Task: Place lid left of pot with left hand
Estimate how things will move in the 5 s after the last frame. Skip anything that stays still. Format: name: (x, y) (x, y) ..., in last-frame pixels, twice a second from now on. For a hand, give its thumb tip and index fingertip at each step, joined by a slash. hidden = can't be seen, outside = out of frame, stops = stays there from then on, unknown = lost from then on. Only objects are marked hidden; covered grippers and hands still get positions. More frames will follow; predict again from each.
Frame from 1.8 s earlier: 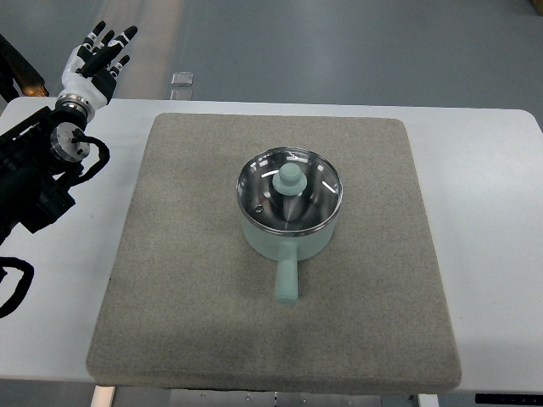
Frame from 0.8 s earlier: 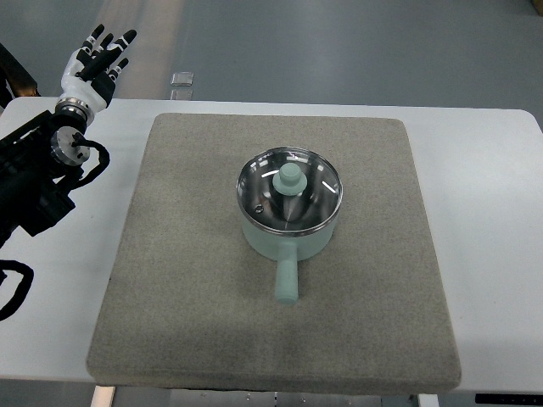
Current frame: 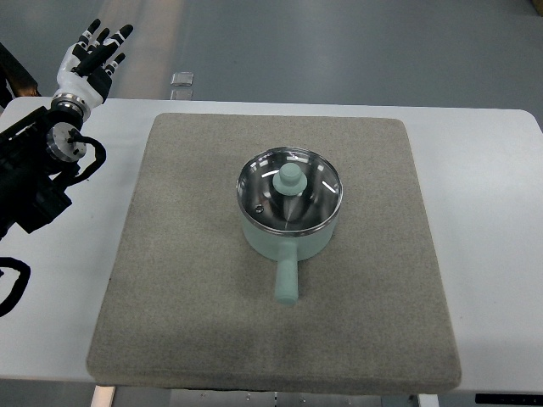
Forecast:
white and black robot hand: (132, 26)/(98, 20) (167, 36)/(136, 15) (228, 82)/(223, 25) (243, 129)/(275, 72) (254, 167)/(320, 114) (249, 170)/(327, 130) (248, 185)/(326, 156) (245, 188)/(323, 168) (246, 192)/(326, 173) (244, 189)/(322, 170) (255, 186)/(308, 176)

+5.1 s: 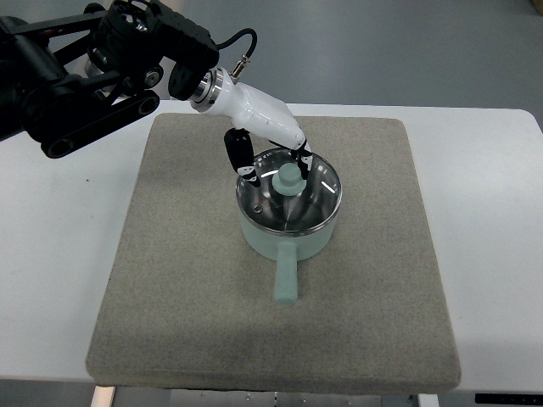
glass lid with mint green knob: (289, 191) (289, 191) (289, 191) (287, 188) (288, 183) (287, 172) (249, 143) (175, 127) (162, 149) (174, 158) (186, 158)
white and black robot hand: (258, 186)/(305, 178) (267, 185)/(306, 180) (278, 181)/(303, 181) (276, 177)/(301, 178) (277, 170)/(301, 170) (276, 158)/(299, 157) (238, 130)/(261, 127) (164, 115)/(186, 109) (152, 138)/(172, 132) (165, 148)/(183, 141) (177, 150)/(194, 141)

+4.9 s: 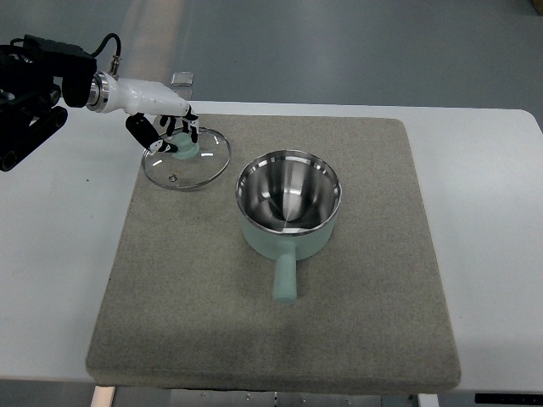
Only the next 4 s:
white and black robot hand: (176, 150)/(194, 142) (177, 150)/(195, 141) (171, 154)/(208, 128) (169, 121)/(200, 71) (160, 81)/(169, 26) (136, 48)/(116, 10) (127, 26)/(92, 6) (144, 25)/(117, 17) (146, 29)/(119, 25)

